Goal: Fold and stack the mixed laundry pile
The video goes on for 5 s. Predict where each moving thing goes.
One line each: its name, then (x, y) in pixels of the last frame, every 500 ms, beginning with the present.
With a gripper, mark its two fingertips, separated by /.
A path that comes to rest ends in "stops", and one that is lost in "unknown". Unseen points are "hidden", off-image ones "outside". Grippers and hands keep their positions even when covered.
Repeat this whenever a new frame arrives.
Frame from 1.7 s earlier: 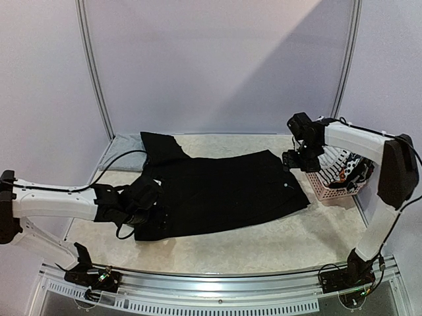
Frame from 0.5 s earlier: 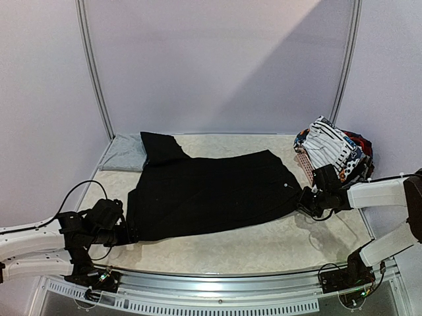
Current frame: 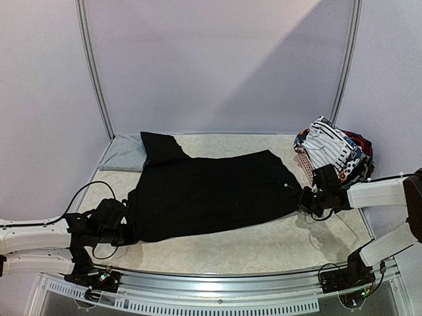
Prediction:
black shirt: (212, 190) (214, 194) (216, 199) stops
robot's left gripper: (142, 235)/(142, 235) (135, 228)/(135, 228) (133, 234)/(134, 234) (119, 222)/(141, 218) (128, 158)/(151, 155) (147, 134)/(161, 130) (150, 135)/(162, 129) (155, 139)/(163, 133) (161, 137)/(165, 134) (165, 136)/(165, 136) (167, 138)/(167, 138)
robot's right gripper: (298, 204)/(298, 204) (305, 214)/(305, 214) (311, 223)/(312, 223) (312, 215)/(328, 226) (305, 194)/(326, 205) (301, 195)/(321, 204) (301, 195)/(320, 204) (303, 197)/(322, 205) (305, 197)/(323, 206) (304, 201)/(323, 209) (304, 192)/(324, 201)

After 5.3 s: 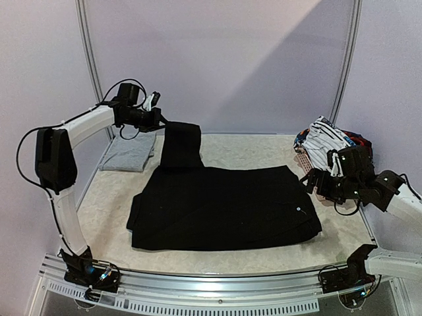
black shirt: (218, 201) (218, 201) (220, 206) (225, 209) (227, 211) stops
robot's left gripper: (169, 125)/(169, 125) (168, 133)/(168, 133) (156, 161)/(156, 161) (147, 180)/(147, 180) (141, 187)/(141, 187) (136, 188)/(136, 188) (133, 199)/(133, 199) (133, 206)/(133, 206) stops
robot's right gripper: (300, 182)/(321, 191) (295, 176)/(316, 185) (290, 164)/(311, 174) (271, 154)/(290, 161) (267, 161)/(286, 167) (270, 163)/(286, 169) (270, 161)/(290, 170) (267, 161)/(281, 165) (268, 170)/(277, 172) (273, 171)/(274, 172) (278, 172)/(278, 172)

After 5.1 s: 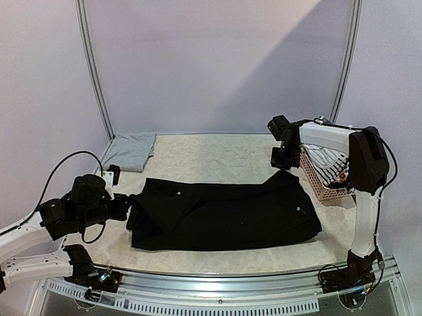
robot's left gripper: (133, 201)/(133, 201) (136, 193)/(136, 193) (137, 192)/(137, 192) (130, 198)/(143, 197) (126, 190)/(145, 191) (174, 183)/(192, 190) (187, 189)/(200, 194) (188, 192)/(192, 194) (182, 186)/(182, 186) (186, 185)/(186, 185) (218, 215)/(220, 216)
robot's right gripper: (282, 168)/(282, 168) (292, 181)/(292, 181) (297, 191)/(297, 191) (296, 193)/(304, 195) (269, 179)/(287, 181) (267, 189)/(290, 189) (275, 193)/(297, 195) (276, 196)/(297, 197) (274, 195)/(295, 197) (258, 188)/(277, 190) (251, 195)/(268, 199)

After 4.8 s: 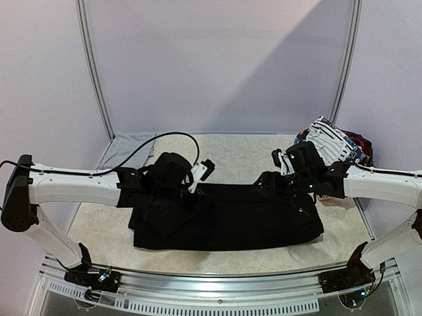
black shirt: (225, 215) (225, 215) (225, 215) (224, 215) (224, 214) (224, 213) (225, 213) (225, 212) (224, 208) stops
robot's left gripper: (208, 200)/(208, 200) (217, 217)/(225, 225) (187, 212)/(189, 213) (168, 220)/(168, 220) (167, 224)/(167, 224) (168, 223)/(168, 223) (168, 223)/(168, 223) (153, 205)/(166, 209) (142, 194)/(160, 198) (144, 196)/(162, 201) (151, 190)/(168, 194)
robot's right gripper: (252, 188)/(270, 191) (245, 201)/(261, 205) (223, 206)/(237, 209) (213, 215)/(225, 218) (208, 216)/(219, 219) (207, 215)/(214, 217) (211, 216)/(212, 216) (218, 196)/(218, 196) (242, 172)/(242, 172) (274, 167)/(274, 167) (285, 172)/(286, 172)

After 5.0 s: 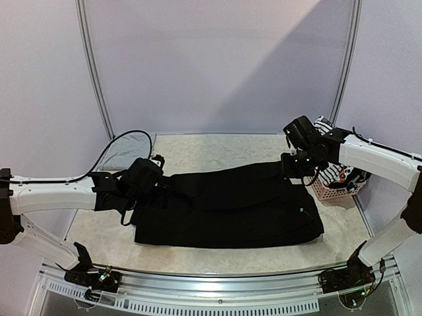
robot's left gripper: (152, 189)/(169, 193) (159, 186)/(175, 190) (159, 187)/(175, 191) (163, 181)/(178, 184) (165, 175)/(174, 177) (167, 173)/(175, 174) (162, 186)/(168, 186) (161, 185)/(167, 185) (156, 174)/(168, 175) (171, 192)/(184, 197) (191, 229)/(202, 235)
robot's right gripper: (286, 172)/(286, 172) (292, 180)/(293, 180) (294, 191)/(294, 191) (292, 193)/(300, 193) (284, 176)/(295, 177) (213, 181)/(222, 181) (199, 204)/(206, 203) (208, 212)/(215, 211) (206, 206)/(216, 203) (240, 189)/(250, 187) (263, 198)/(273, 197)

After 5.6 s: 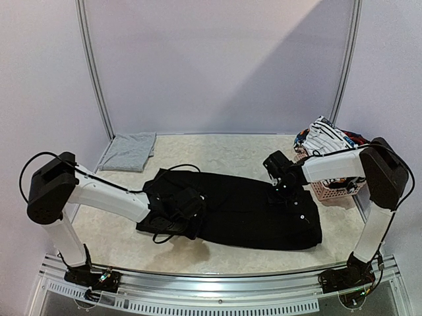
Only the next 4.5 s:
black shirt: (232, 209) (233, 211) (229, 215) (228, 217) (228, 217) (228, 217) (225, 220) (217, 224) (214, 222) (211, 219)
robot's left gripper: (191, 224)/(199, 228) (189, 201)/(197, 204) (177, 199)/(185, 202) (161, 196)/(177, 201) (158, 204)/(174, 207) (162, 201)/(175, 201) (180, 193)/(181, 193) (182, 179)/(184, 179) (160, 169)/(177, 170) (157, 191)/(176, 196)
robot's right gripper: (269, 202)/(277, 201) (263, 221)/(272, 219) (255, 233)/(265, 231) (257, 198)/(280, 196) (244, 189)/(260, 188) (249, 196)/(253, 196) (253, 201)/(253, 201) (251, 212)/(251, 212) (244, 207)/(244, 207) (241, 202)/(246, 205)

